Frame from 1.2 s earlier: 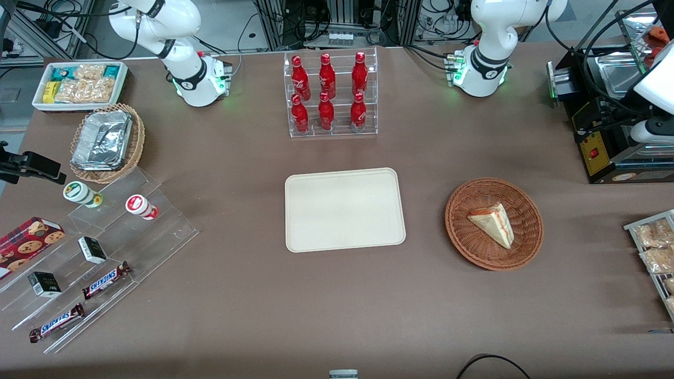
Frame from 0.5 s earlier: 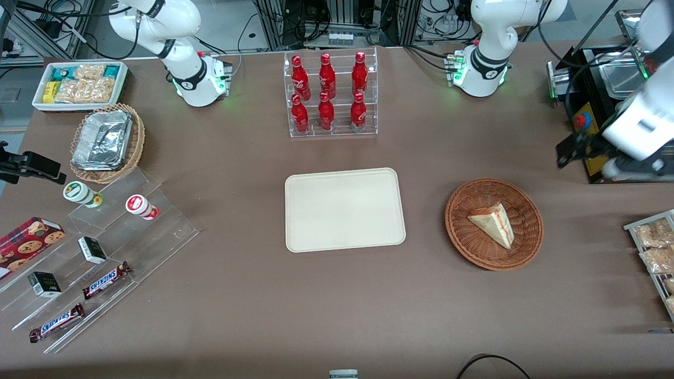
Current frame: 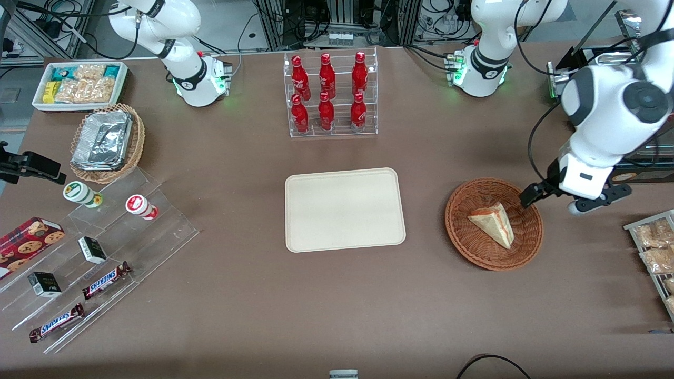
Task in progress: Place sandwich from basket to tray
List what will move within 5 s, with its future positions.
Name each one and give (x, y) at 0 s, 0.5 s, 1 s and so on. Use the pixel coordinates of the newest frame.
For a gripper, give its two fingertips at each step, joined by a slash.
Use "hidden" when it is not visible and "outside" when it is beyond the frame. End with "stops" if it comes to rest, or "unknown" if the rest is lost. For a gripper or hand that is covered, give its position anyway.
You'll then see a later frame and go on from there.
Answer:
triangular sandwich: (494, 224) (494, 224) (494, 224) (494, 225) (497, 223) (497, 209) (433, 211) (362, 222) (339, 220) stops
gripper: (525, 205)/(555, 194) (502, 224)/(519, 206) (492, 227)/(507, 209) (482, 226)/(497, 209) (486, 222)/(492, 215) (502, 196)/(507, 192) (419, 194)/(426, 192) (353, 204)/(359, 204) (333, 207)/(339, 207) (330, 203)/(351, 202) (328, 199)/(358, 197)

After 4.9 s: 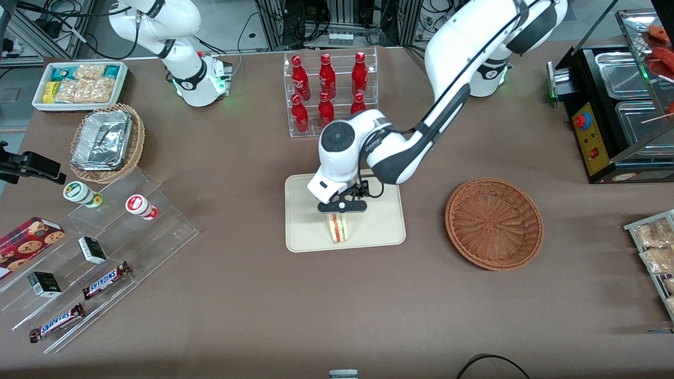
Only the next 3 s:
gripper: (328, 200)/(357, 199) (340, 192)/(374, 187) (398, 188)/(437, 179) (465, 160)/(510, 154) (529, 137)/(577, 135) (549, 126)/(596, 126) (568, 160)/(614, 158)

